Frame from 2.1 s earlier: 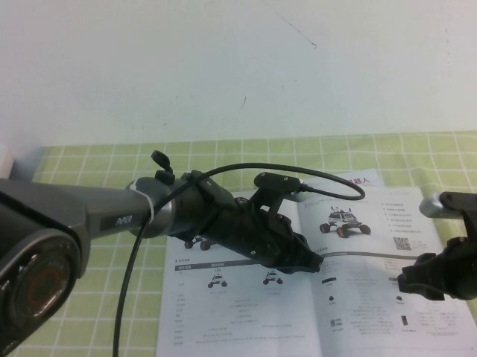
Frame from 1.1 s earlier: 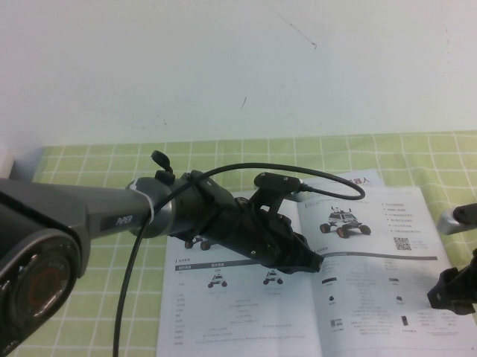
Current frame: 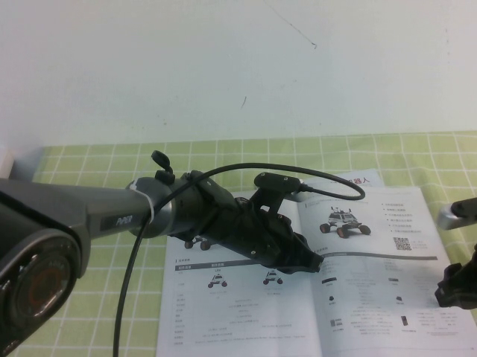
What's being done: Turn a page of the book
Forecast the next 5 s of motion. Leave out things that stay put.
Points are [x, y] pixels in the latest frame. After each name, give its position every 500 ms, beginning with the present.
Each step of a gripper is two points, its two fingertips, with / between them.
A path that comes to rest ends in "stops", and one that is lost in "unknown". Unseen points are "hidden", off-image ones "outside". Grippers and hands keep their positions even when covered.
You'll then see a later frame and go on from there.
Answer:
white booklet: [313, 275] [313, 274] [307, 269] [290, 261] [279, 255] [275, 252] [272, 260] [262, 264] [244, 269] [226, 275] [226, 276]
robot's left gripper: [321, 270]/[321, 270] [321, 271]/[321, 271] [321, 270]/[321, 270] [321, 271]/[321, 271] [317, 262]/[317, 262] [310, 227]/[310, 227] [274, 220]/[274, 220] [251, 169]/[251, 169] [207, 111]/[207, 111] [207, 152]/[207, 152] [226, 193]/[226, 193]
robot's right gripper: [440, 304]/[470, 297] [432, 295]/[457, 294] [426, 283]/[447, 284] [387, 256]/[401, 258] [362, 226]/[372, 229] [352, 214]/[356, 215] [351, 206]/[351, 206] [321, 203]/[321, 203] [265, 232]/[267, 232] [226, 260]/[232, 256] [225, 260]/[231, 257]

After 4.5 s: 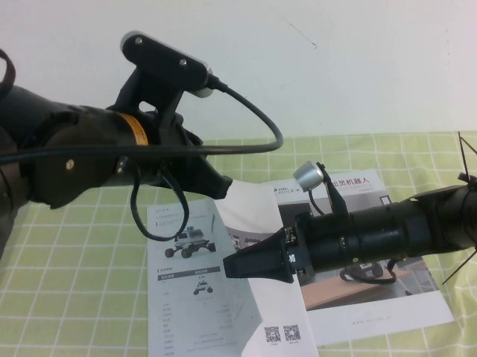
robot's left gripper: [207, 152]/[207, 152] [226, 193]/[226, 193] [220, 215]/[220, 215] [215, 269]/[215, 269] [204, 155]/[204, 155] [93, 257]/[93, 257] [67, 342]/[67, 342] outside outside stops
robot's right gripper: [226, 260]/[232, 256] [225, 260]/[231, 257] [249, 264]/[253, 262] [297, 213]/[297, 213] [421, 155]/[421, 155] outside outside outside outside outside outside

